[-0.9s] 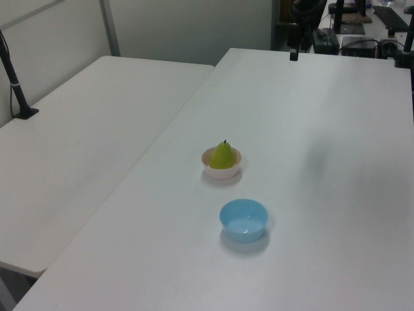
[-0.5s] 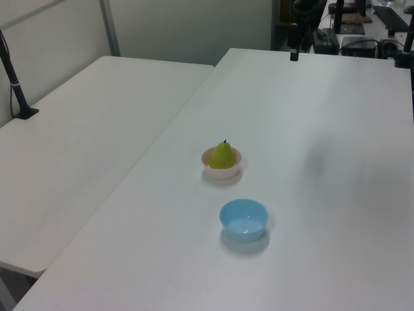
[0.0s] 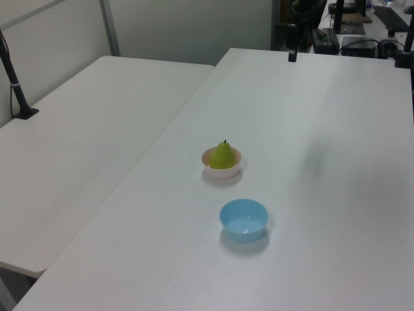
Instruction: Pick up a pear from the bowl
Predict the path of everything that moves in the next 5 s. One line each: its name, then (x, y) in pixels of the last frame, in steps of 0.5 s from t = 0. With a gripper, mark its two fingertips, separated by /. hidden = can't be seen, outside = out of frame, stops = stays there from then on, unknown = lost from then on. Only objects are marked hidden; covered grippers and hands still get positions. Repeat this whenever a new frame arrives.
green pear: (222, 158) (222, 158) (222, 158) (222, 158) (222, 158) (217, 149) (224, 122) (247, 94) (257, 110) (262, 118) (261, 119)
gripper: (301, 52)/(291, 62) (259, 85)/(250, 96) (233, 132)/(223, 146) (229, 149)/(221, 163) (226, 152)/(220, 166) (223, 148)/(216, 160) (227, 118)/(220, 129) (253, 88)/(245, 98) (265, 106)/(259, 118) (264, 105)/(256, 121) (283, 68)/(274, 83)

